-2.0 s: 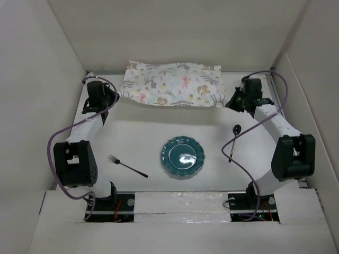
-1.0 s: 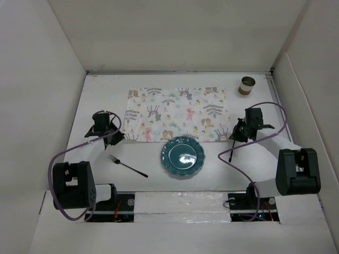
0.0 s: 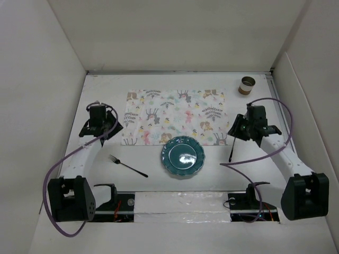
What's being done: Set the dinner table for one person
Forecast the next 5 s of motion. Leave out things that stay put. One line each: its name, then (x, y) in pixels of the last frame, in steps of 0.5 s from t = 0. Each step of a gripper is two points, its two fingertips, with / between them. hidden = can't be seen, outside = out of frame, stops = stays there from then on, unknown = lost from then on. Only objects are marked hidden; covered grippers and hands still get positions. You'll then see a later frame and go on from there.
teal plate: (183, 156) (183, 156) (182, 156) (179, 151) (173, 123) (172, 109) (172, 113) (174, 115) stops
white and brown cup: (246, 86) (246, 86) (246, 86) (246, 86) (246, 86) (246, 86) (246, 86) (246, 86) (246, 85) (246, 83) (226, 84)
robot's left gripper: (115, 131)/(121, 127) (141, 99)/(145, 98) (149, 99)/(156, 98) (145, 94)/(152, 93) (140, 86)/(151, 85) (142, 92)/(153, 91) (144, 102)/(154, 101) (157, 111)/(159, 111) (156, 113)/(163, 114) (158, 112)/(165, 113) (160, 107)/(167, 107)
robot's right gripper: (228, 133)/(232, 135) (202, 156)/(210, 158) (195, 154)/(198, 155) (197, 154)/(198, 154) (188, 113)/(188, 113) (186, 107)/(186, 107) (189, 116)/(193, 120) (228, 86)/(228, 86) (254, 81)/(260, 86) (255, 88)/(255, 88) (229, 80)/(229, 80)

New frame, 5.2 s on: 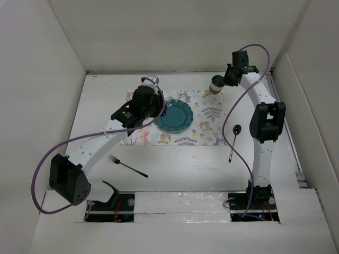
white and brown cup: (217, 85) (217, 91) (214, 91) (213, 92) (214, 92) (214, 92) (214, 92) (214, 92) (214, 92) hidden hidden
black spoon: (234, 143) (234, 143) (234, 143) (234, 143) (234, 143) (233, 142) (228, 133) (223, 123) (213, 115) (207, 117) (202, 119)
robot's left gripper: (160, 107)/(166, 107) (160, 107)/(167, 107) (161, 108)/(167, 108) (161, 108)/(167, 108) (161, 108)/(167, 108) (165, 110)/(167, 110) (161, 115)/(164, 115) (160, 116)/(164, 116) (153, 113)/(156, 112) (143, 120)/(145, 119) (133, 114)/(137, 112)
robot's right gripper: (225, 84)/(225, 84) (224, 90)/(224, 90) (221, 91)/(221, 91) (222, 91)/(222, 91) (226, 91)/(230, 93) (237, 130)/(238, 131) (233, 140)/(235, 141) (238, 138)/(238, 138) (212, 113)/(212, 113) (201, 116)/(201, 116) (200, 111)/(203, 112)

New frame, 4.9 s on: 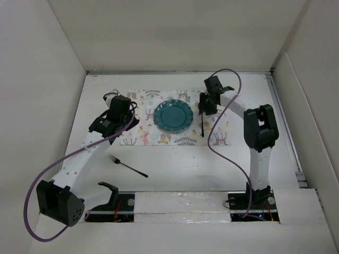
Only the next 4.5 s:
black fork: (128, 166) (128, 166) (128, 166) (128, 167) (137, 126) (142, 117) (143, 119) stops
robot's left gripper: (134, 121)/(137, 119) (130, 79)/(132, 79) (122, 91)/(127, 89) (122, 95)/(127, 94) (120, 96)/(126, 94) (125, 105)/(130, 104) (125, 108)/(131, 106) (125, 108)/(131, 106) (118, 108)/(135, 104) (114, 96)/(132, 90)
robot's right gripper: (199, 114)/(205, 114) (150, 145)/(150, 145) (131, 170)/(135, 163) (127, 165)/(127, 165) (135, 130)/(135, 130) (143, 115)/(143, 115) (144, 119)/(144, 119) (141, 119)/(146, 120) (146, 99)/(162, 101) (242, 86)/(258, 93)

